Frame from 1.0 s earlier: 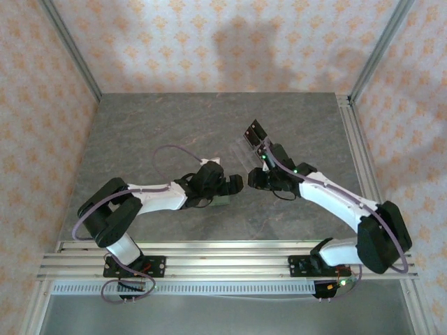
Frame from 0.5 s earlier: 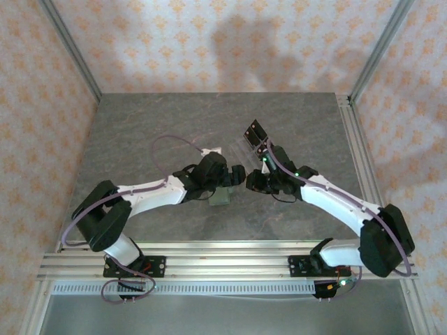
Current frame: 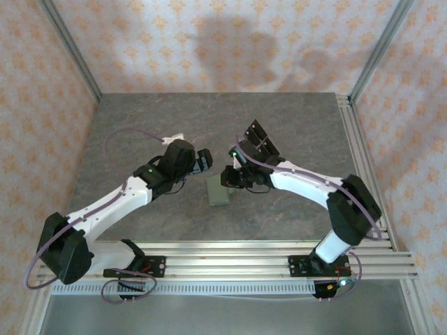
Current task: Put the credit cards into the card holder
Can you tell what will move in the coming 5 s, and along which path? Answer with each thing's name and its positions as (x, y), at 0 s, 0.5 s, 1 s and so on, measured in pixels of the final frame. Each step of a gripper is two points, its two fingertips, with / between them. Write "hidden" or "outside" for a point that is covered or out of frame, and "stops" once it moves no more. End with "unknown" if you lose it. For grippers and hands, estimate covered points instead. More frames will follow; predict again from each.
robot's left gripper: (183, 163)/(207, 156) (176, 189)/(201, 188) (187, 196)/(211, 198) stops
robot's right gripper: (223, 182)/(225, 182) (221, 188)/(222, 188) (221, 189)/(223, 190) (221, 190)/(223, 190) (224, 183)/(229, 184) (232, 180)/(240, 180) (234, 183)/(238, 183) (237, 185)/(238, 185) (230, 184)/(230, 184) (222, 189)/(222, 189) (219, 188)/(219, 188)

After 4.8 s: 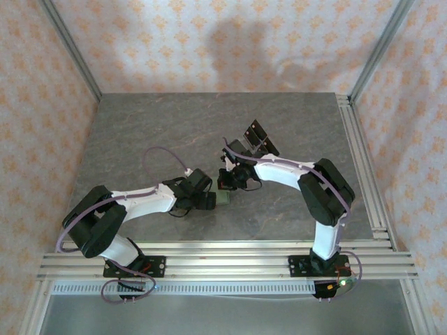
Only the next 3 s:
robot's left gripper: (188, 199)/(210, 201) (188, 199)/(210, 201) (188, 199)/(210, 201) (188, 199)/(210, 200) (186, 184)/(211, 185) (122, 144)/(152, 137) (124, 166)/(149, 163)
robot's right gripper: (220, 188)/(220, 188) (219, 188)/(219, 188) (219, 188)/(219, 188) (216, 188)/(220, 188) (216, 149)/(232, 153) (304, 125)/(330, 137) (317, 162)/(340, 172)

